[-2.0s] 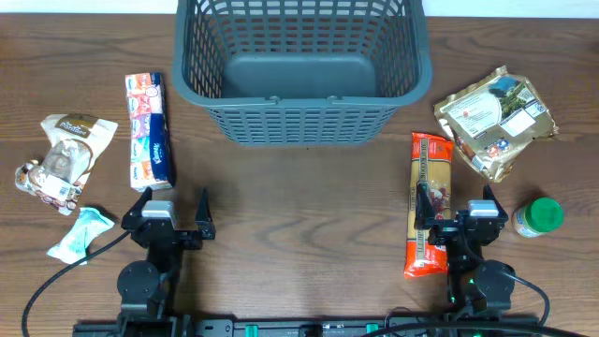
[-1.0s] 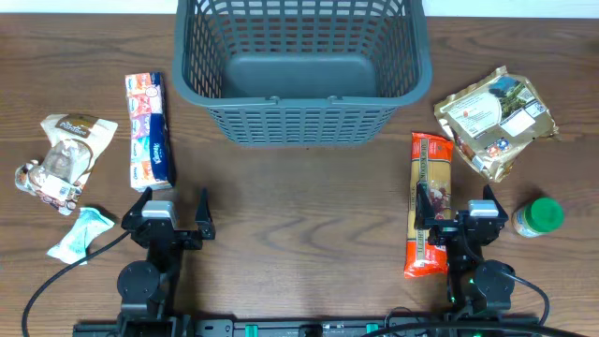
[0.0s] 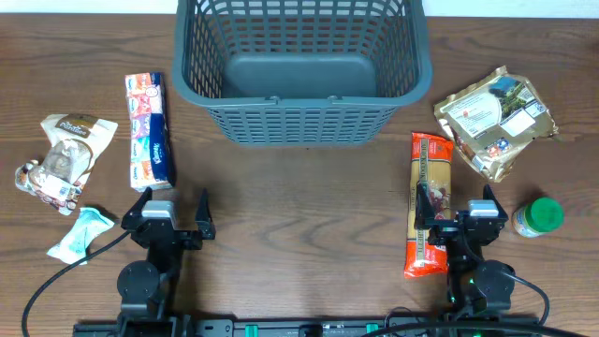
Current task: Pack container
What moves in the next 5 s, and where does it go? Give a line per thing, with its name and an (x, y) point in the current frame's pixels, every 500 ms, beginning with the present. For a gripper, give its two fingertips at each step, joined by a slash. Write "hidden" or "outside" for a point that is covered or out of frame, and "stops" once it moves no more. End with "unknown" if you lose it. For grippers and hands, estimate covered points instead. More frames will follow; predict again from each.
orange spaghetti packet: (430, 204) (430, 204) (430, 204) (430, 204) (430, 204) (430, 204) (430, 204) (433, 204) (431, 201) (453, 146) (402, 102)
robot's left gripper: (153, 190)/(203, 190) (152, 190)/(202, 190) (155, 208)/(203, 202) (148, 183)/(200, 179) stops
robot's right gripper: (428, 187)/(479, 187) (426, 187)/(477, 187) (420, 198)/(464, 201) (455, 198)/(511, 213) (449, 179)/(502, 193) (427, 190)/(473, 200) (416, 196)/(458, 205) (423, 197)/(446, 203) (433, 200)/(433, 200) (457, 136)/(457, 136) (510, 50)/(510, 50)

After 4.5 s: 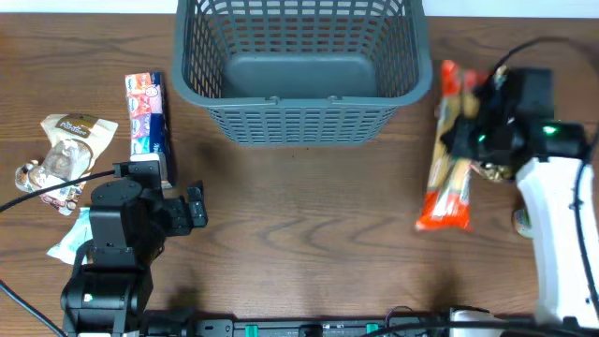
orange spaghetti packet: (453, 146) (402, 102) (351, 57) (299, 13) (299, 79) (303, 82) stops
gold foil pouch: (496, 122) (496, 122) (496, 122) (496, 122) (496, 122) (496, 122) (496, 122) (495, 121) (490, 120) (486, 119) (483, 114)
robot's right gripper: (457, 136)/(457, 136) (510, 50)/(510, 50) outside (294, 26)/(294, 26) (298, 68)/(305, 42) (313, 26)/outside (567, 21)/outside (540, 93)/(571, 132) (494, 120)/(523, 151) (495, 123)/(507, 135) (503, 120)/(503, 120)

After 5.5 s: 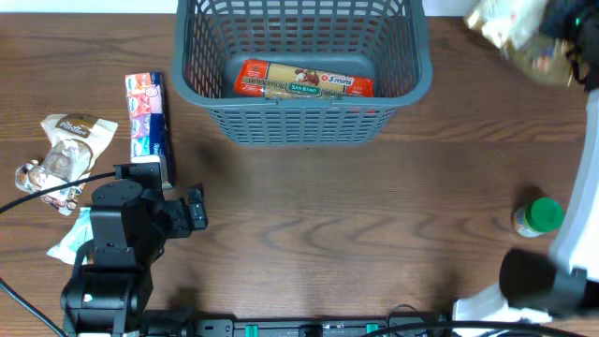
gold foil pouch: (524, 34) (364, 14) (307, 56) (317, 69) stops
robot's right gripper: outside outside (326, 54)/(326, 54) (319, 49)/(341, 12) (536, 33)/(596, 64) (591, 129)/outside (536, 176)/(562, 219) (542, 194)/(564, 238) (527, 206)/(547, 247) (527, 213)/(538, 237) (498, 90)/(525, 103)

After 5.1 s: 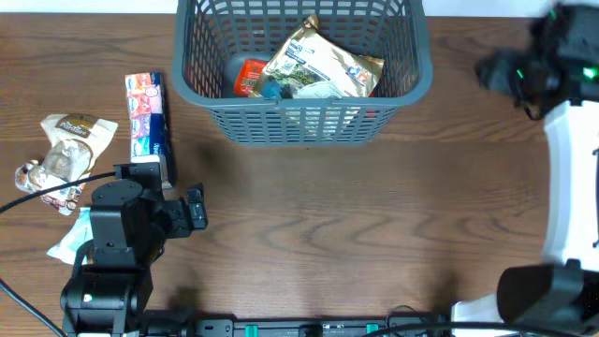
small jar with green lid: hidden (354, 13) hidden hidden (326, 110) stops
colourful Kleenex tissue multipack: (150, 132) (150, 132) (150, 132) (150, 132) (150, 132) (150, 132) (150, 132) (148, 132) (132, 121) (155, 57) (267, 16)
robot's left gripper: (148, 190)/(199, 186) (148, 190)/(199, 186) (148, 190)/(199, 186) (148, 190)/(199, 186) (73, 159)/(134, 137) (84, 117)/(134, 100) (117, 120)/(161, 115) (134, 140)/(169, 136) (130, 119)/(139, 118) (146, 13)/(159, 21) outside/(279, 8)
robot's right gripper: (486, 65)/(515, 75) (369, 14)/outside (334, 94)/(349, 74) (351, 12)/outside (557, 28)/outside (552, 62)/outside (552, 62)/outside (553, 59)/outside (554, 58)/outside (553, 59)/outside (547, 62)/(597, 88)

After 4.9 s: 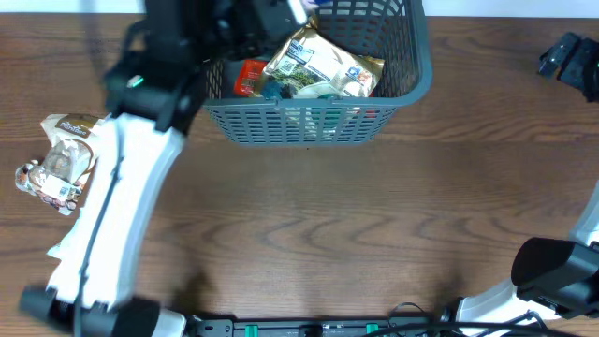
colourful Kleenex tissue multipack: (262, 9) (293, 57) (290, 89) stops
cream and brown snack pouch: (66, 161) (66, 161) (66, 161) (66, 161) (66, 161) (66, 161) (71, 152) (91, 106) (111, 60) (196, 23) (276, 31)
robot's left gripper: outside (280, 68)/(283, 83) (250, 4)/(270, 59) outside/(80, 55) (1, 112)/(59, 124) (36, 150)/(79, 158) (53, 158)/(89, 165) (86, 160)/(88, 160) (67, 68)/(71, 68) outside (273, 30)/(274, 34)
robot's right gripper: (548, 62)/outside (545, 64)/(596, 90) (545, 64)/(596, 90) (545, 64)/(596, 90) (545, 63)/(596, 89) (547, 59)/(597, 85) (547, 60)/(597, 86) (547, 60)/(597, 86) (544, 65)/(595, 91) (544, 66)/(595, 90) (540, 71)/(591, 96)

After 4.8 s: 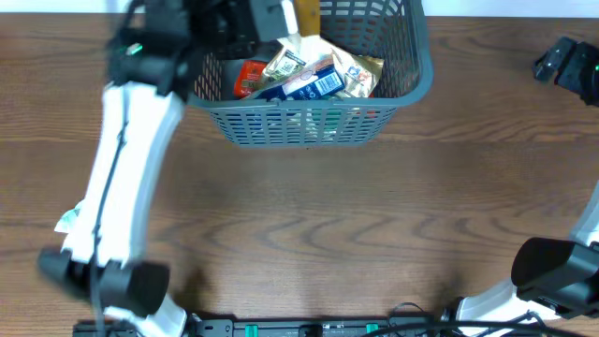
cream and brown snack pouch: (277, 21) (274, 46) (263, 57) stops
robot's left gripper: (263, 6)/(264, 10) (273, 34)/(279, 67) outside/(235, 4) (20, 165)/(36, 99) (50, 219)/(0, 178) (73, 229)/(25, 200) (71, 237)/(25, 217) (65, 227)/(33, 191) (28, 226)/(76, 199) (42, 236)/(92, 217) (56, 235)/(103, 216)
robot's right gripper: (543, 67)/(595, 91) (539, 74)/(589, 98) (539, 74)/(589, 98) (538, 71)/(588, 96) stops

